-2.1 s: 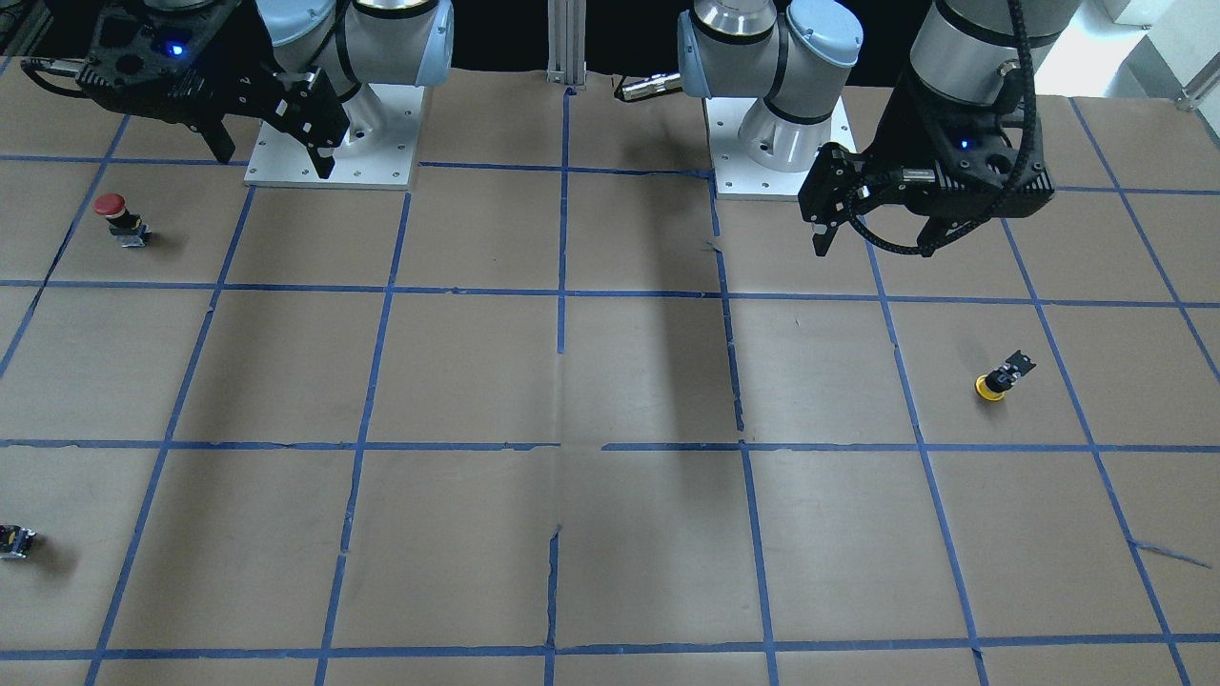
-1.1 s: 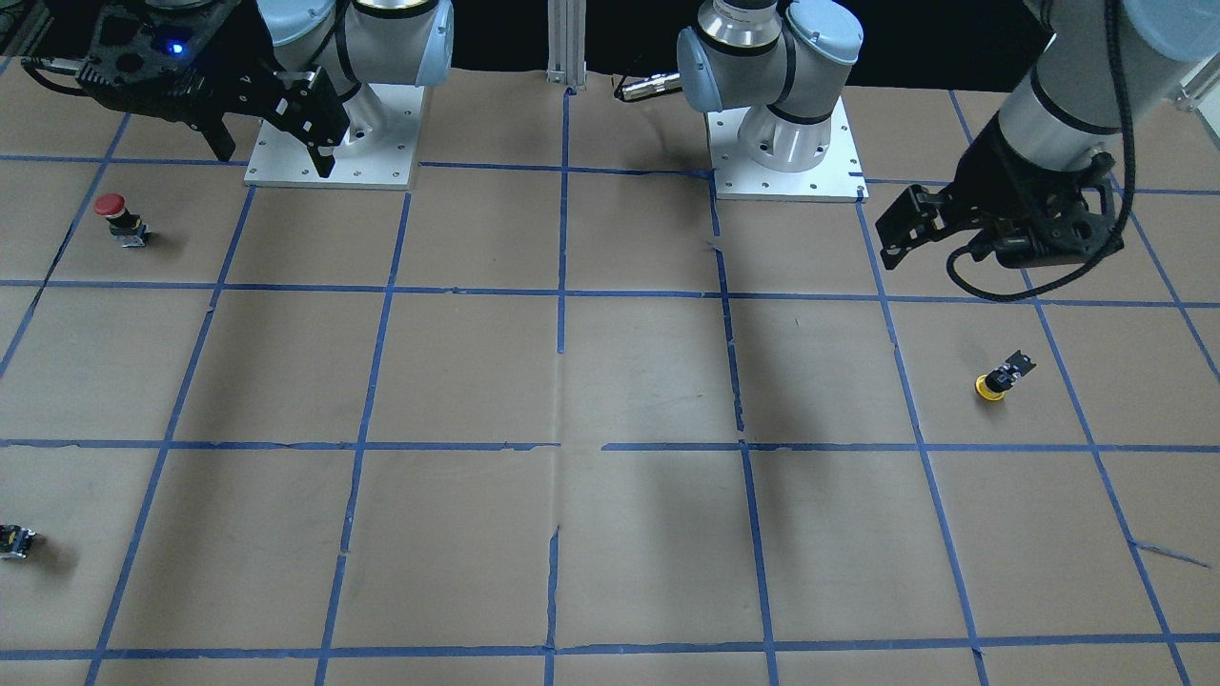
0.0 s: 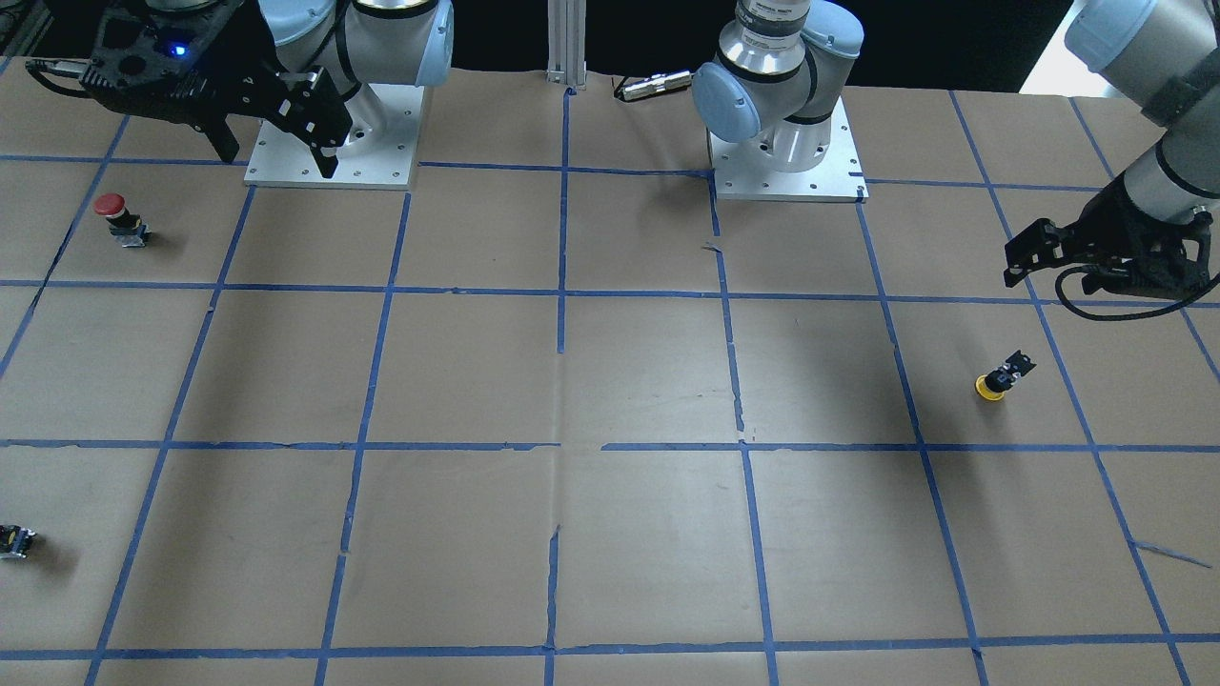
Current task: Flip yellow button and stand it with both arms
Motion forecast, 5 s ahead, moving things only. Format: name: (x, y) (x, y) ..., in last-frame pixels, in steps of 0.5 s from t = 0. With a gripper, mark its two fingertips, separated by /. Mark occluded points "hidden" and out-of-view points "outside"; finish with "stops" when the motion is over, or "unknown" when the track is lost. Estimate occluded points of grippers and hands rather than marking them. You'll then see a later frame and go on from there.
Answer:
yellow push button: (1005, 375) (1005, 375) (1005, 375) (1005, 375) (1005, 375) (1005, 375) (1005, 375) (994, 368) (978, 356) (914, 310) (831, 251)
robot's left gripper: (1080, 286)/(1008, 280) (1079, 318)/(1011, 292) (1064, 359)/(1007, 314) (1046, 383)/(999, 332) (1044, 383)/(1000, 334) (1039, 384)/(1000, 339) (1034, 382)/(1000, 341) (1024, 373)/(1009, 355) (1009, 363)/(993, 344) (960, 313)/(947, 288) (851, 263)/(838, 232)
robot's right gripper: (327, 174)/(237, 159) (328, 174)/(238, 160) (327, 174)/(236, 160) (326, 175)/(235, 161) (327, 176)/(236, 162) (328, 177)/(237, 163) (322, 178)/(231, 164) (315, 182)/(223, 167) (312, 179)/(219, 164) (322, 176)/(232, 161) (382, 180)/(315, 161)

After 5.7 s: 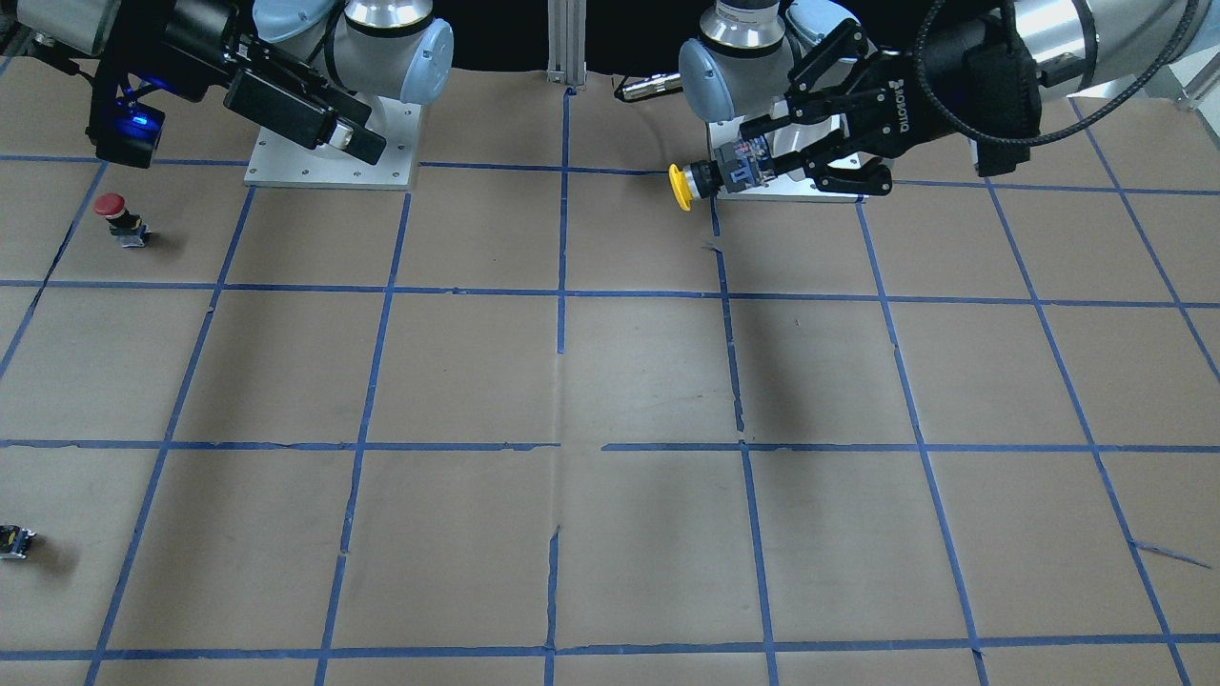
yellow push button: (722, 173) (640, 123) (572, 79) (543, 55) (540, 52) (539, 51) (539, 51) (540, 51) (540, 49) (541, 47) (520, 65)
robot's left gripper: (749, 173)/(738, 139) (646, 111)/(638, 76) (604, 83)/(599, 47) (574, 59)/(570, 20) (573, 59)/(569, 19) (573, 58)/(569, 17) (573, 57)/(569, 17) (573, 58)/(569, 17) (572, 57)/(569, 17) (577, 69)/(572, 3) (596, 93)/outside
robot's right gripper: (383, 153)/(371, 119) (399, 131)/(411, 83) (446, 115)/(454, 59) (482, 90)/(487, 37) (487, 82)/(494, 29) (491, 87)/(498, 33) (496, 75)/(505, 24) (500, 76)/(508, 28) (511, 67)/(516, 39) (513, 60)/(517, 35) (502, 74)/(507, 49)

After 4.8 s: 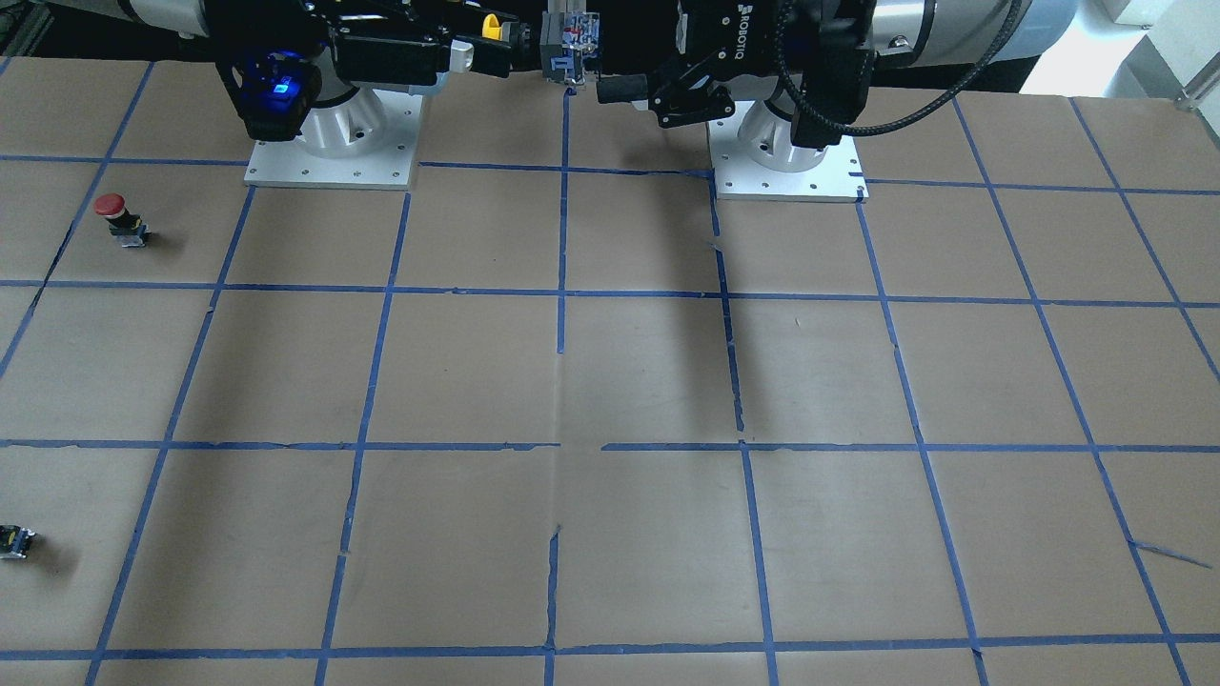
yellow push button: (541, 46) (480, 103) (418, 159) (334, 206) (227, 244) (121, 282) (83, 320) (72, 345) stops
robot's left gripper: (593, 88)/outside (601, 113)/(591, 9) (610, 128)/(595, 24) (629, 200)/(595, 115) (669, 278)/(601, 228) (809, 299)/(726, 289) (875, 275)/(786, 268) (892, 258)/(805, 249) (906, 248)/(817, 239) (909, 244)/(819, 235) (914, 239)/(823, 231)
robot's right gripper: (511, 64)/(516, 39) (460, 123)/(464, 101) (407, 171)/(399, 157) (321, 188)/(291, 184) (195, 218)/(156, 220) (113, 274)/(72, 279) (94, 315)/(54, 320) (79, 339)/(42, 343) (70, 342)/(34, 345) stops

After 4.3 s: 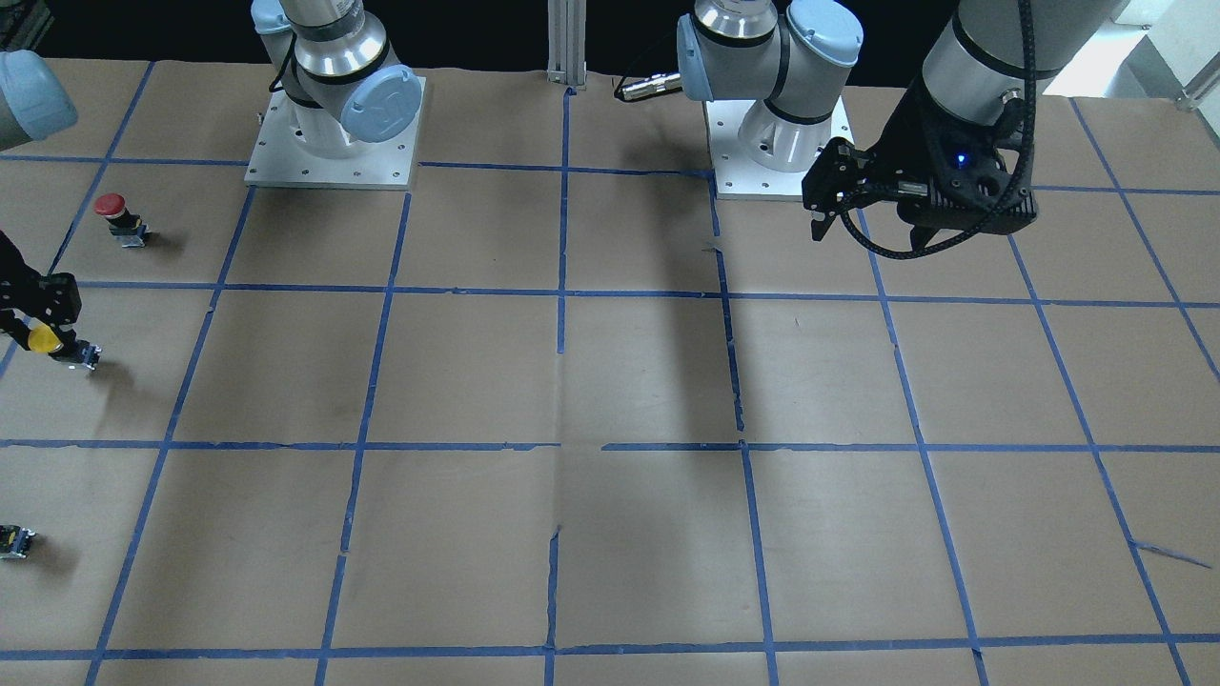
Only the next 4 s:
robot's left gripper: (908, 245)/(819, 236) (910, 243)/(820, 234) (917, 239)/(826, 231) (922, 239)/(830, 230) (911, 240)/(820, 231) (893, 236)/(802, 226) stops
robot's right gripper: (69, 341)/(34, 345) (73, 343)/(38, 346) (83, 335)/(9, 342) (57, 307)/outside (56, 245)/outside (167, 196)/(85, 175) (287, 150)/(202, 132) (321, 162)/(234, 145) (331, 162)/(244, 147)

